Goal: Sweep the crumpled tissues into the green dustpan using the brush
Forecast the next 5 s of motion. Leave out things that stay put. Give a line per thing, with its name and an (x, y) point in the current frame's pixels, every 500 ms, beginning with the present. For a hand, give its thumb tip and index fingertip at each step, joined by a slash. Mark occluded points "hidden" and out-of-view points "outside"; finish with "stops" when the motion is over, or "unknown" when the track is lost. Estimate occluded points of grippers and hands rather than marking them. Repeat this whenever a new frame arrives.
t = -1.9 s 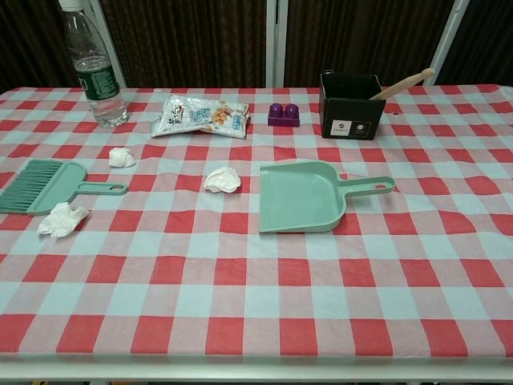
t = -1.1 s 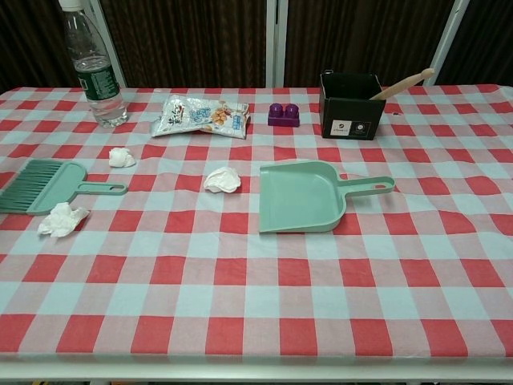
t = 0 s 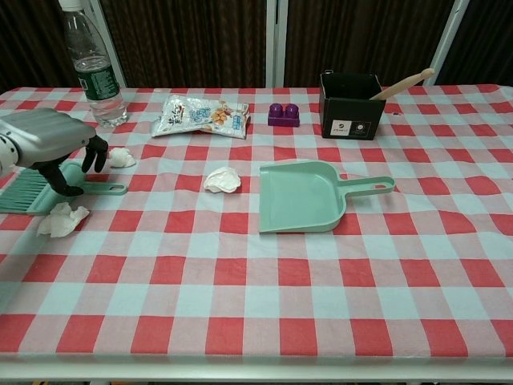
green hand brush: (54, 188) (54, 188) (54, 188) (56, 186) (46, 153) (26, 132) (19, 134) (20, 137) (27, 134) (59, 135) (119, 154)
green dustpan: (311, 196) (311, 196) (311, 196) (311, 196) (311, 196) (311, 196) (311, 196) (310, 195) (310, 189) (312, 178) (315, 176)
small crumpled white tissue: (122, 158) (122, 158) (122, 158) (122, 158) (122, 158) (122, 158) (122, 158) (122, 158) (122, 158) (122, 158) (140, 162)
left robot hand: (81, 192)/(84, 170) (85, 197)/(79, 183) (91, 198)/(91, 182) (97, 193)/(96, 176) (84, 152)/(82, 136) (62, 127)/(60, 110) (54, 130)/(52, 112) (54, 134)/(51, 116) (61, 127)/(58, 111) (93, 125)/(90, 111) (150, 144)/(149, 131)
right robot hand: outside outside outside outside outside (424, 196)/(393, 156) (398, 196)/(372, 162) (368, 194)/(350, 171) (364, 183)/(350, 166) (365, 169)/(352, 152) (368, 167)/(355, 151)

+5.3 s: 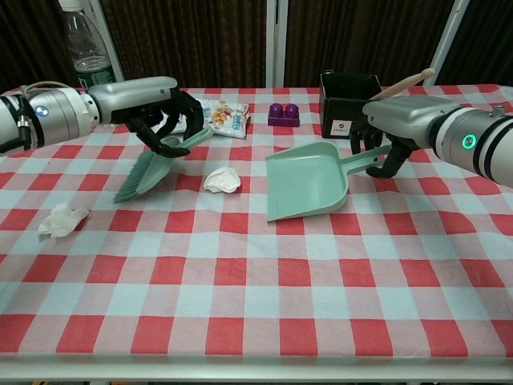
green hand brush: (157, 163) (154, 143) (68, 178) (80, 182) (137, 167) (189, 159) (233, 159) (259, 163) (258, 154) (192, 135) (109, 152)
green dustpan: (316, 179) (310, 181) (310, 182) (302, 181) (291, 177) (283, 175) (277, 176) (277, 180) (280, 186) stops
small crumpled white tissue: (167, 167) (178, 178) (178, 178) (178, 178) (183, 178) (209, 176) (246, 175) (269, 175) (266, 176) (261, 176) (261, 176)
large crumpled white tissue: (63, 221) (63, 221) (61, 221) (84, 208) (137, 190) (187, 184) (228, 187) (252, 191) stops
rounded crumpled white tissue: (222, 180) (222, 180) (222, 180) (222, 180) (222, 180) (238, 179) (264, 176) (284, 173) (289, 177) stops
left robot hand: (188, 152)/(187, 139) (180, 121)/(178, 107) (98, 147)/(91, 136) (110, 152)/(101, 143) (165, 140)/(156, 131) (217, 134)/(209, 125) (262, 133)/(255, 124) (289, 137)/(281, 129) (287, 125)/(279, 116) (220, 108)/(215, 97) (139, 140)/(136, 126)
right robot hand: (369, 171)/(356, 155) (363, 172)/(350, 156) (363, 172)/(350, 156) (356, 171)/(342, 154) (344, 168)/(331, 151) (335, 169)/(324, 152) (329, 174)/(319, 156) (329, 178)/(319, 160) (335, 187)/(316, 154) (358, 176)/(332, 119) (422, 154)/(387, 86)

